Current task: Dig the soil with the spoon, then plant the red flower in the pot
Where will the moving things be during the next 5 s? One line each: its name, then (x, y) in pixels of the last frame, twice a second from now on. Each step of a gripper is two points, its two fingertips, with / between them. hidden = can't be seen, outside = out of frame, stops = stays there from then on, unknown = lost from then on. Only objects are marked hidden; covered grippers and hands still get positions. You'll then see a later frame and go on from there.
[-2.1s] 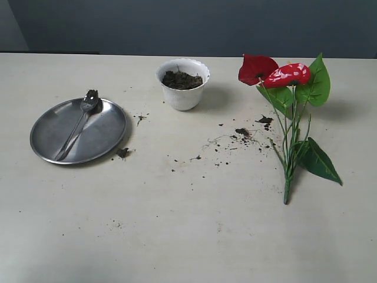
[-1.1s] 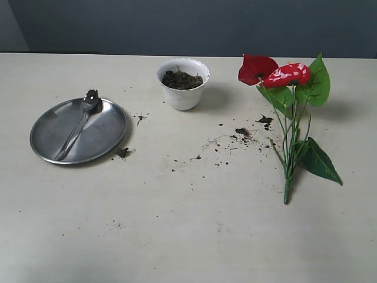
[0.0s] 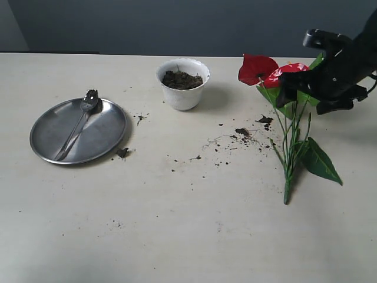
red flower with green leaves: (293, 112) (293, 112) (304, 62) (304, 22) (267, 6) (215, 4) (192, 4) (185, 7) (177, 12) (169, 17) (170, 12)
black robot gripper: (279, 106)/(319, 113) (273, 125)/(302, 130) (292, 57)/(309, 59) (303, 16)/(313, 17) outside (207, 3)/(211, 1) (197, 6)/(197, 1) (188, 15)/(188, 9) (173, 27)/(174, 21) (158, 38)/(161, 33) (154, 26)/(157, 21)

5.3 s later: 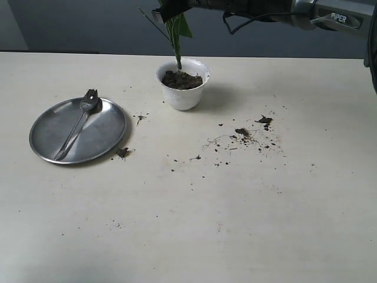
red flower with green leaves: (172, 7) (168, 7) (189, 10) (200, 11) (185, 6) (176, 9) (174, 14) (173, 18) (173, 22) (173, 24) (173, 26)
black robot gripper: (154, 15)/(157, 11) (152, 15)/(155, 11) (162, 13)/(164, 9) (162, 11)/(165, 7) outside (140, 12)/(144, 8) (143, 22)/(146, 18) (146, 34)/(149, 30) (148, 45)/(151, 41) (151, 51)/(154, 46) (153, 54)/(155, 50)

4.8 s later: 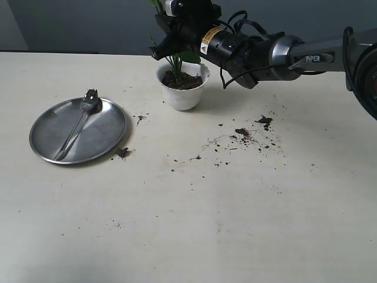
red flower with green leaves: (173, 25) (173, 26) (172, 26) (166, 29) (159, 33) (171, 26) (177, 24) (173, 26) (166, 30) (165, 32) (191, 25)
white pot of soil: (183, 84) (183, 84) (183, 84) (183, 84) (183, 84) (183, 84) (183, 84) (184, 83) (187, 81) (191, 77) (191, 77)
black robot gripper: (153, 54)/(155, 50) (154, 54)/(156, 50) (153, 55)/(155, 51) (151, 64)/(154, 55) (157, 88)/(160, 64) (158, 88)/(157, 67) (162, 88)/(157, 68) (165, 81)/(160, 63) (163, 75)/(164, 67) (161, 77)/(165, 71) (167, 46)/(171, 41)

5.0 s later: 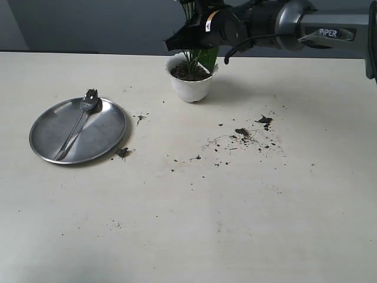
red flower with green leaves: (191, 25) (191, 24) (189, 24) (190, 24) (190, 24) (186, 26) (173, 38) (159, 55) (167, 59) (171, 62) (171, 63)
white pot of soil: (191, 77) (191, 77) (191, 77) (191, 77) (191, 77) (191, 77) (191, 77) (193, 79) (199, 85) (203, 90) (203, 90)
black robot gripper: (167, 46)/(171, 41) (162, 38)/(166, 34) (158, 36)/(161, 33) (160, 35)/(163, 31) (163, 36)/(166, 33) (162, 43)/(166, 39) (168, 55)/(171, 49) (176, 66)/(179, 59) (184, 63)/(183, 56) (194, 55)/(196, 50) (208, 40)/(223, 37)

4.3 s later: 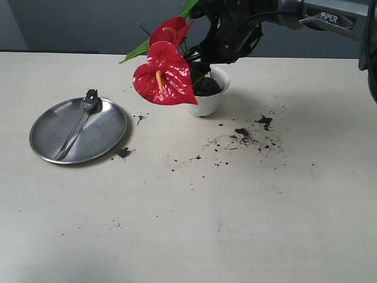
black robot gripper: (188, 61)/(186, 55) (203, 46)/(212, 42) (217, 31)/(239, 30) (254, 13)/(272, 13) outside outside outside outside outside outside outside

